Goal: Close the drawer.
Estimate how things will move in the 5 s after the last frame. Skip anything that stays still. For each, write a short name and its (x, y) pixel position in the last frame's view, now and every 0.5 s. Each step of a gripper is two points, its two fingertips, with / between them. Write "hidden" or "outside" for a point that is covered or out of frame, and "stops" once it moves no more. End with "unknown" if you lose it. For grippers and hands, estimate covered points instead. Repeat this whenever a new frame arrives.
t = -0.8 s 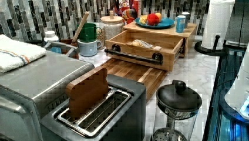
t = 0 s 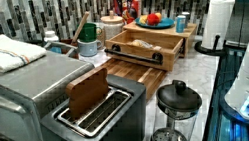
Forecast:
wooden drawer with black handle: (146, 48) (146, 48) (146, 48) (146, 48) (146, 48) (146, 48) (147, 48) (149, 45) (153, 41) (156, 39) (158, 36)
black robot gripper: (117, 12)/(132, 9) (115, 22)/(132, 18) (112, 33)/(128, 29) (112, 46)/(119, 43) (117, 57)/(121, 55) (124, 65)/(126, 64) (136, 68)/(138, 67) (139, 63)/(140, 62) (141, 57)/(142, 56) (144, 52)/(145, 51) (146, 49)/(147, 48)

